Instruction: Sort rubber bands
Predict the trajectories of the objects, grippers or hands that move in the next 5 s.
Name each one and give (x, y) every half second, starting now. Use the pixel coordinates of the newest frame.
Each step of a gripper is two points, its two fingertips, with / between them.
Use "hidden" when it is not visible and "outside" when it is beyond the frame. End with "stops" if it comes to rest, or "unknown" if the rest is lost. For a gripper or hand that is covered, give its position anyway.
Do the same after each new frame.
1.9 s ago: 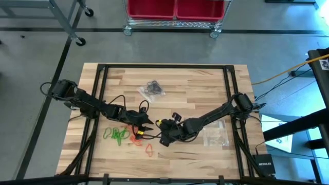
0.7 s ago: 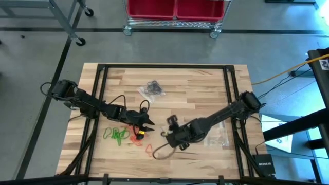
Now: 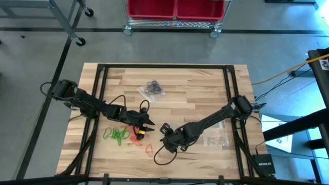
clear plastic zip bag: (176, 132) (175, 132) (168, 132) (161, 130) (159, 129) (158, 129) (158, 127) (156, 124) (154, 117) (152, 120) (153, 133)
robot's left gripper: (154, 125)/(154, 130) (154, 125)/(154, 130) (150, 127)/(149, 132) (147, 126)/(146, 132) (148, 122)/(147, 128) (149, 123)/(147, 129) (150, 125)/(148, 130) (150, 123)/(150, 123) (149, 108)/(149, 108) (146, 104)/(146, 105) (146, 116)/(146, 116)
robot's right gripper: (170, 140)/(167, 137) (169, 138)/(168, 138) (163, 133)/(163, 133) (152, 129)/(152, 129) (152, 128)/(152, 128) (152, 127)/(152, 127) (152, 126)/(152, 126) (152, 126)/(152, 126) (151, 114)/(151, 114) (150, 123)/(150, 123) (151, 129)/(151, 129)

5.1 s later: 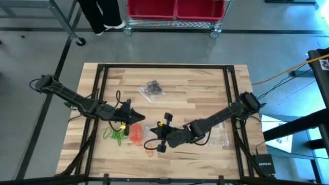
clear plastic zip bag: (153, 136) (154, 138) (154, 138) (153, 136) (152, 133) (150, 134) (147, 135) (149, 132) (154, 125) (159, 118) (160, 113)
robot's left gripper: (145, 118)/(145, 119) (144, 123)/(143, 129) (144, 127)/(142, 133) (144, 128)/(141, 134) (147, 127)/(145, 133) (148, 126)/(148, 126) (145, 107)/(145, 107) (143, 112)/(143, 112) (144, 112)/(145, 115) (146, 111)/(147, 115) (146, 113)/(147, 117)
robot's right gripper: (151, 130)/(151, 130) (152, 133)/(152, 133) (152, 133)/(152, 133) (151, 131)/(151, 131) (150, 130)/(150, 130) (149, 127)/(149, 127) (144, 135)/(144, 135) (156, 129)/(156, 129) (156, 127)/(156, 126) (158, 125)/(158, 118) (167, 122)/(167, 115)

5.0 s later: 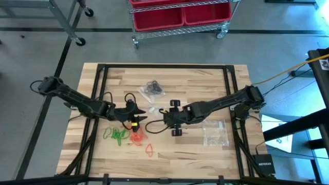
clear plastic zip bag: (160, 113) (160, 113) (160, 113) (160, 113) (160, 113) (160, 113) (159, 113) (158, 115) (158, 117) (158, 120) (158, 125)
robot's left gripper: (146, 113)/(147, 117) (143, 112)/(144, 116) (143, 111)/(145, 115) (143, 111)/(145, 115) (143, 111)/(145, 115) (143, 108)/(145, 113) (143, 107)/(146, 114) (143, 108)/(145, 115) (139, 106)/(139, 114) (139, 105)/(139, 114) (144, 112)/(141, 121)
robot's right gripper: (167, 122)/(167, 115) (169, 116)/(170, 110) (158, 114)/(159, 108) (157, 114)/(160, 107) (158, 109)/(163, 98) (160, 117)/(162, 106) (156, 116)/(158, 106) (158, 111)/(158, 111) (162, 109)/(162, 109) (162, 116)/(162, 116) (165, 121)/(165, 121)

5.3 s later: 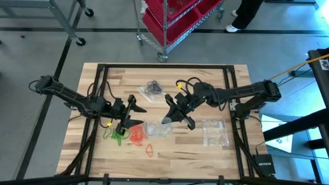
clear plastic zip bag: (158, 128) (156, 126) (152, 119) (151, 113) (153, 116) (143, 120) (141, 119) (141, 119) (141, 118) (142, 117) (143, 115)
robot's left gripper: (146, 112)/(143, 122) (147, 114)/(144, 124) (145, 119)/(141, 129) (144, 115)/(142, 124) (146, 112)/(144, 121) (143, 120)/(141, 131) (142, 118)/(142, 129) (139, 114)/(140, 125) (140, 116)/(140, 121) (142, 119)/(142, 119) (142, 117)/(142, 117)
robot's right gripper: (162, 123)/(162, 123) (159, 119)/(159, 119) (156, 107)/(156, 107) (158, 104)/(158, 104) (159, 108)/(159, 108) (149, 111)/(149, 111) (145, 114)/(145, 114) (146, 114)/(146, 114) (145, 111)/(145, 111) (144, 112)/(144, 112) (150, 108)/(149, 103)

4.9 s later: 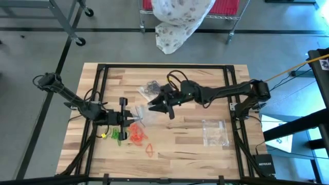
robot's left gripper: (142, 119)/(142, 119) (146, 112)/(146, 112) (148, 111)/(148, 111) (148, 112)/(148, 112) (148, 112)/(148, 112) (148, 113)/(148, 113) (148, 113)/(148, 113) (148, 114)/(148, 114) (143, 113)/(143, 113) (143, 112)/(143, 112) (146, 118)/(146, 118)
robot's right gripper: (149, 108)/(148, 105) (155, 109)/(154, 101) (153, 114)/(153, 105) (151, 108)/(151, 107) (155, 108)/(155, 108) (159, 111)/(159, 109) (151, 118)/(151, 110) (152, 113)/(152, 112) (155, 114)/(155, 114) (155, 115)/(155, 114) (152, 120)/(151, 114)

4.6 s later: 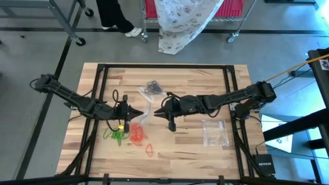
clear plastic zip bag: (144, 113) (146, 117) (148, 118) (149, 119) (149, 120) (149, 120) (149, 120) (148, 120) (147, 120) (148, 119) (150, 119)
robot's left gripper: (143, 113)/(143, 113) (146, 118)/(146, 118) (147, 119)/(147, 119) (149, 118)/(149, 118) (148, 118)/(148, 118) (148, 118)/(148, 118) (149, 118)/(149, 118) (149, 118)/(149, 118) (149, 118)/(149, 118) (150, 117)/(150, 117) (152, 117)/(152, 117)
robot's right gripper: (154, 115)/(154, 113) (152, 121)/(151, 115) (151, 121)/(150, 116) (154, 126)/(153, 121) (156, 132)/(154, 127) (154, 128)/(152, 123) (157, 125)/(155, 120) (162, 128)/(162, 123) (166, 121)/(167, 116) (159, 116)/(162, 114) (160, 114)/(163, 112)

